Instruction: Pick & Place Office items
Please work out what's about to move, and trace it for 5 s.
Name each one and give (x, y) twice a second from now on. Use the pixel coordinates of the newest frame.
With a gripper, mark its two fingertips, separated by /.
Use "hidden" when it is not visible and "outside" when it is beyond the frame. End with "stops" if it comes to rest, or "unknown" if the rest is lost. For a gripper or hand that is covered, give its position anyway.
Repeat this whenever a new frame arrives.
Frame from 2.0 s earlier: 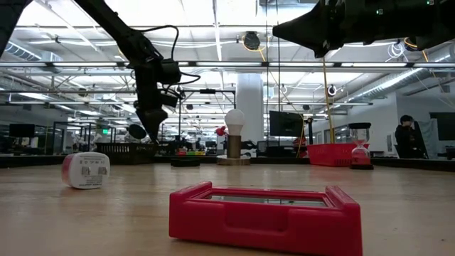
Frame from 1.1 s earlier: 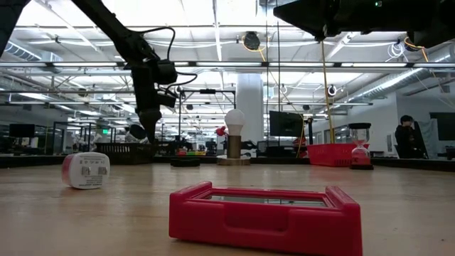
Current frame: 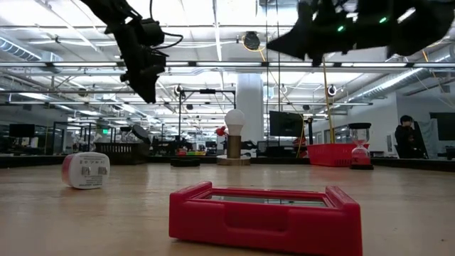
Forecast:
hourglass with white sand: (132, 144) (132, 144) (132, 144) (132, 144) (132, 144) (132, 144) (132, 144) (132, 144) (132, 144) (131, 144) (124, 119)
robot's left gripper: (150, 103)/(155, 103) (159, 123)/(162, 124) (151, 132)/(151, 133) (149, 134)/(149, 134) (151, 99)/(152, 99) (147, 119)/(147, 123) (144, 125)/(141, 132) (144, 119)/(138, 128) (136, 130)/(127, 140) (136, 132)/(130, 138) (131, 106)/(130, 112)
robot's right gripper: (267, 47)/(267, 47) (260, 60)/(260, 60) (265, 57)/(265, 57) (264, 55)/(264, 55) stops

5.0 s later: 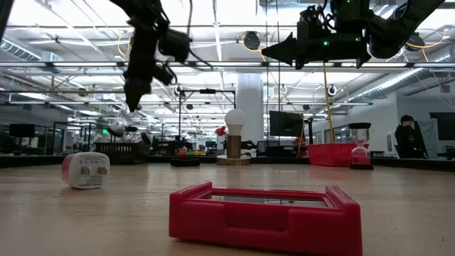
hourglass with white sand: (124, 119) (155, 130) (173, 138) (174, 142) (174, 145) stops
robot's left gripper: (131, 106)/(130, 112) (169, 100)/(176, 100) (171, 128)/(178, 128) (173, 130)/(181, 130) (165, 105)/(173, 106) (141, 123)/(153, 123) (140, 137)/(149, 140) (142, 139)/(148, 140) stops

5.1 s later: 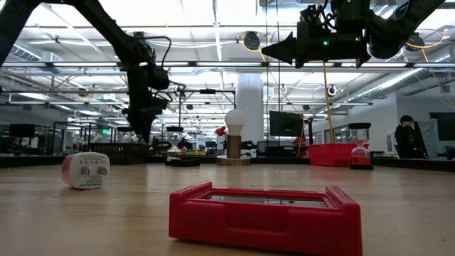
hourglass with orange sand: (134, 146) (146, 119) (159, 95) (146, 124) (141, 132) (137, 140) (134, 144) stops
robot's left gripper: (141, 139)/(146, 140) (150, 113)/(157, 114) (161, 85)/(167, 80) (147, 107)/(153, 100) (139, 125)/(145, 119) (138, 123)/(148, 116) (114, 95)/(129, 93) (118, 121)/(132, 123) (118, 135)/(129, 137) (115, 133)/(123, 136) (116, 132)/(125, 135)

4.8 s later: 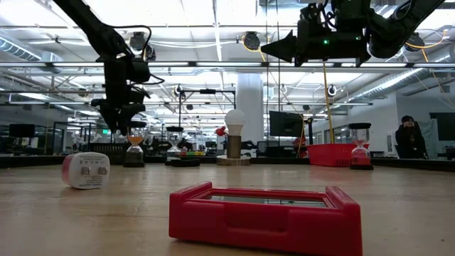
hourglass with orange sand: (134, 144) (134, 144) (134, 144) (134, 144) (134, 144) (134, 144) (134, 144) (128, 135) (118, 123) (114, 132) (112, 142)
robot's left gripper: (116, 133)/(124, 135) (117, 133)/(125, 136) (116, 134)/(125, 137) (116, 126)/(129, 130) (131, 109)/(140, 106) (137, 116)/(148, 111) (135, 130)/(144, 130) (129, 133)/(134, 133) (109, 105)/(116, 106) (111, 118)/(119, 120) (109, 130)/(117, 132)

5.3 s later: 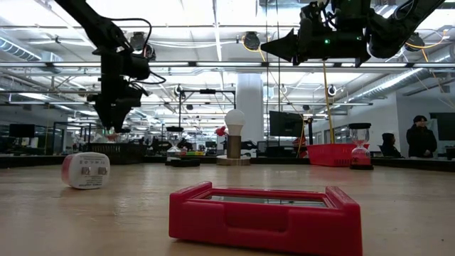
hourglass with white sand: (174, 146) (174, 146) (174, 146) (174, 146) (174, 146) (174, 146) (174, 146) (174, 146) (173, 143) (162, 133) (139, 132)
robot's left gripper: (109, 130)/(117, 133) (108, 131)/(116, 133) (110, 131)/(119, 133) (103, 127)/(112, 132) (106, 125)/(115, 129) (123, 106)/(132, 107) (166, 104)/(172, 102) (170, 126)/(181, 125) (172, 135)/(179, 135) (158, 113)/(165, 114) (131, 114)/(140, 116)

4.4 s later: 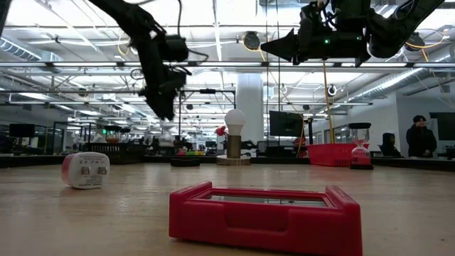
hourglass with white sand: (166, 133) (144, 132) (129, 135) (127, 143) stops
black tape roll: (185, 162) (185, 162) (185, 162) (185, 162) (185, 162) (185, 162) (185, 162) (185, 162) (185, 162) (192, 159) (211, 145)
robot's left gripper: (165, 122)/(171, 122) (133, 112)/(141, 113) (127, 125)/(137, 126) (126, 130)/(136, 132) (128, 112)/(143, 114) (168, 100)/(170, 99) (183, 106)/(185, 105) (181, 135)/(191, 131) (172, 162)/(188, 164) (177, 165)/(183, 167) (204, 148)/(209, 150)
robot's right gripper: (262, 47)/(262, 47) (262, 48)/(262, 48) (262, 47)/(262, 47) (262, 47)/(262, 47) (262, 47)/(262, 47) (261, 59)/(261, 59) (261, 68)/(261, 68) (261, 70)/(261, 70) (260, 67)/(260, 67) (260, 67)/(260, 67) (266, 92)/(266, 92)

